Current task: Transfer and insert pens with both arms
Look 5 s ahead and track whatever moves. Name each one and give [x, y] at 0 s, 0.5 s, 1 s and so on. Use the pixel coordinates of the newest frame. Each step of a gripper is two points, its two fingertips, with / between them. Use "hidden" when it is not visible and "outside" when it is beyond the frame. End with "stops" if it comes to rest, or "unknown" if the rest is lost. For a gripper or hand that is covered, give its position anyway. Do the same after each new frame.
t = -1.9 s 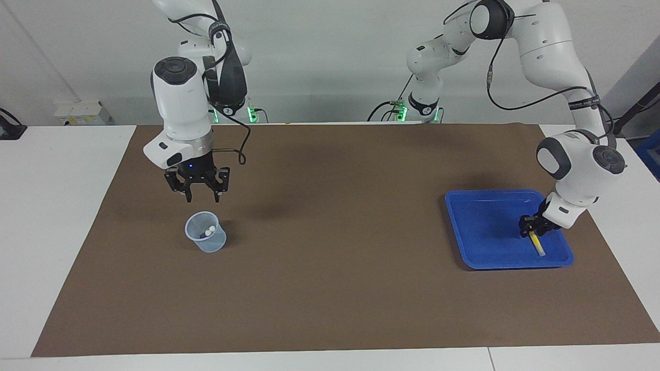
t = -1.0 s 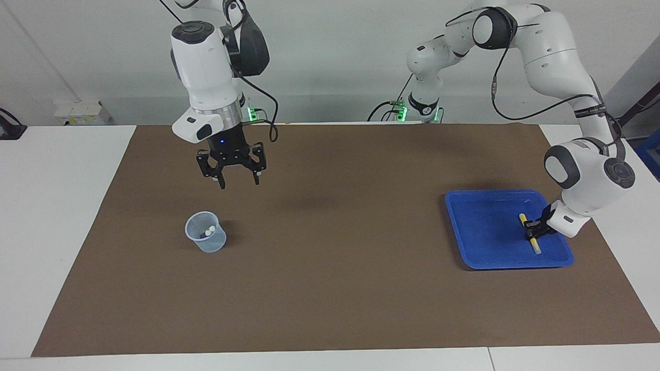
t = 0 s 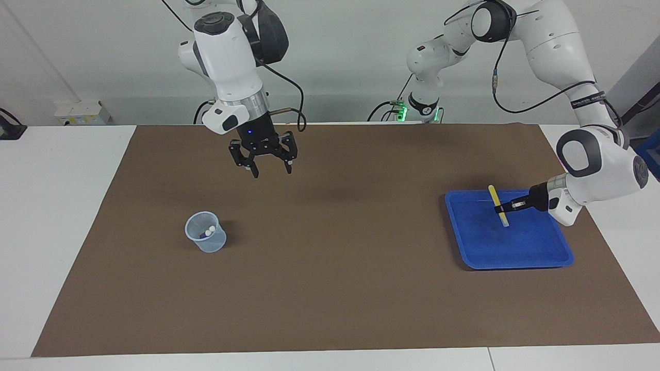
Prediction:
yellow pen: [498, 206] [483, 201] [466, 202] [448, 202] [422, 202] [403, 201] [389, 198] [382, 193] [380, 192] [376, 196] [358, 204]
robot's left gripper: [498, 212]/[501, 211] [483, 207]/[485, 205] [465, 208]/[466, 205] [448, 209]/[448, 205] [421, 209]/[422, 205] [399, 208]/[400, 203] [386, 205]/[387, 201] [382, 201]/[383, 197] [381, 198]/[382, 194] [381, 199]/[382, 194] [392, 205]/[397, 183]
robot's right gripper: [258, 176]/[288, 172] [289, 167]/[317, 167] [327, 169]/[351, 169] [346, 176]/[369, 176] [363, 174]/[386, 174] [370, 178]/[391, 178] [371, 180]/[392, 180] [370, 184]/[389, 182] [375, 186]/[381, 186] [374, 187]/[380, 186] [359, 198]/[365, 196]

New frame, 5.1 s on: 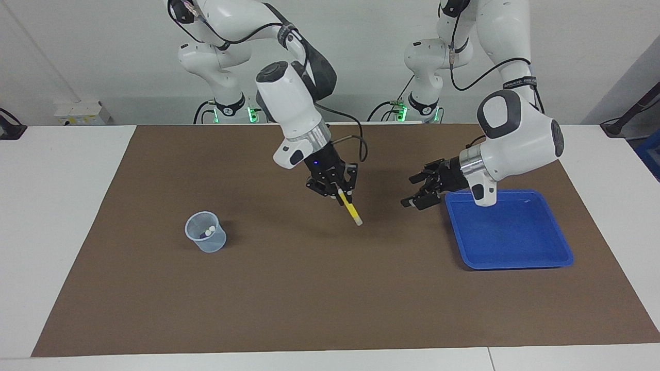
yellow pen: [349, 207] [290, 210] [233, 212] [199, 216] [203, 220] [209, 226] stops
robot's left gripper: [402, 204]/[408, 183] [429, 203]/[447, 189] [449, 198]/[479, 196] [469, 179]/[503, 179] [485, 153]/[520, 152] stops
robot's right gripper: [347, 202]/[353, 201] [288, 206]/[295, 203] [215, 209]/[223, 206] [189, 210]/[196, 208] [191, 208]/[198, 206] [183, 209]/[208, 202] [173, 209]/[207, 200] [169, 202]/[204, 194] [150, 168]/[190, 164] [151, 165]/[191, 161] [146, 154]/[186, 151]

